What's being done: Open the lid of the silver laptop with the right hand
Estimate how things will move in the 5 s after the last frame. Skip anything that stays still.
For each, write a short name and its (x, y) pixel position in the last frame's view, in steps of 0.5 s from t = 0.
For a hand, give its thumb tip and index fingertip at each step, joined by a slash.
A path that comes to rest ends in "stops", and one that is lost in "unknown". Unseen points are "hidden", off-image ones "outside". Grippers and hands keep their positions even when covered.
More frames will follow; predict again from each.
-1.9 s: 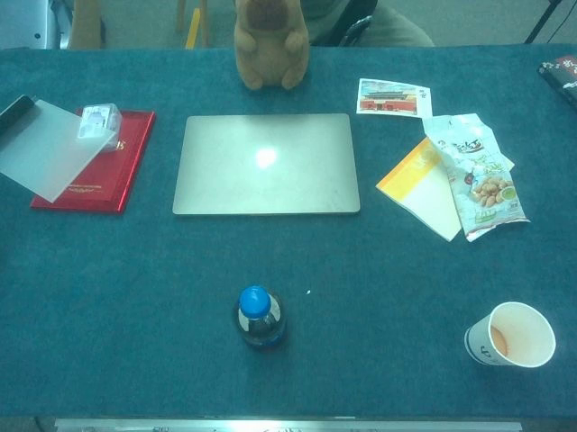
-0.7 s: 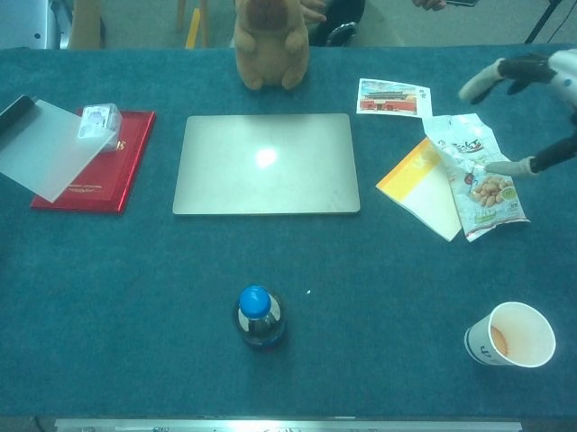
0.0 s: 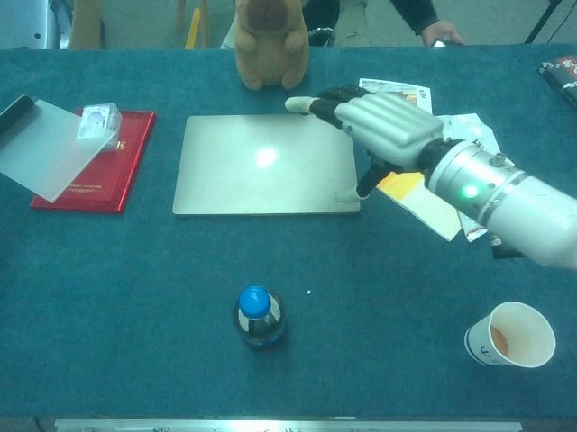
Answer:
silver laptop: (267, 164) (267, 164) (267, 164) (267, 164) (266, 163) (264, 157) (263, 151) (261, 146) stops
right robot hand: (337, 197)/(288, 104) (286, 212)/(238, 131) (264, 216)/(218, 140) (261, 219)/(215, 146) (259, 217)/(215, 146) (252, 206)/(212, 145) (249, 192)/(206, 131) (243, 171)/(197, 108) (242, 155)/(194, 89) (242, 144)/(193, 77) (243, 135)/(193, 65)
left robot hand: outside outside outside outside outside outside outside outside (0, 187)/(14, 139) (48, 201)/(79, 158) (95, 213)/(137, 174)

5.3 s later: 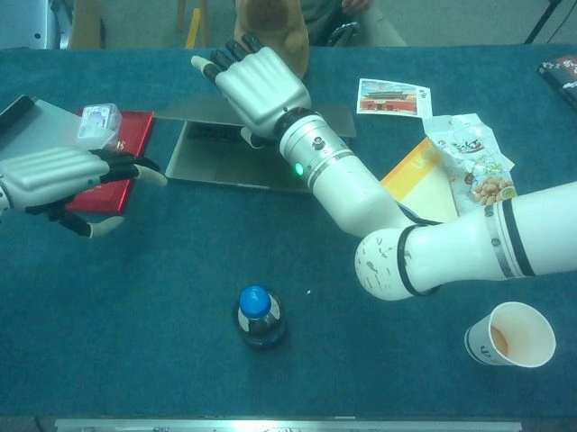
silver laptop: (261, 141) (261, 141) (262, 141) (262, 140) (264, 126) (265, 107) (266, 99) stops
right robot hand: (243, 131)/(193, 59) (245, 128)/(196, 57) (248, 127)/(199, 55) (256, 113)/(210, 39) (278, 73)/(236, 14) (305, 28)/(269, 0) (331, 4)/(296, 0) (347, 0)/(311, 0) outside outside outside
left robot hand: (122, 220)/(165, 182) (153, 216)/(192, 184) (160, 219)/(197, 190) (164, 222)/(199, 193) (166, 223)/(199, 194) (167, 223)/(200, 194) (167, 223)/(200, 194) (166, 222)/(198, 193) (164, 219)/(197, 190) (152, 184)/(184, 149) (69, 124)/(97, 77)

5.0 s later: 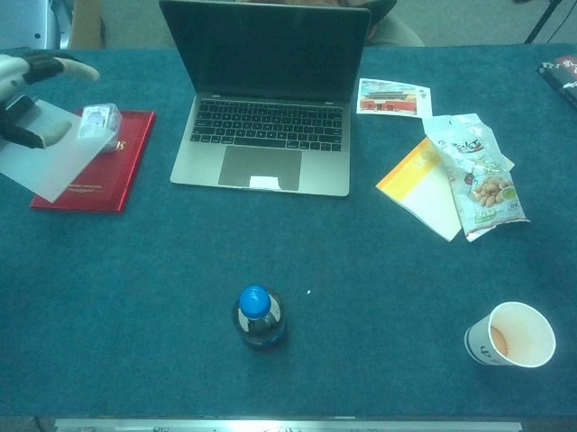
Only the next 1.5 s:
robot's left hand: (74, 91) outside outside outside

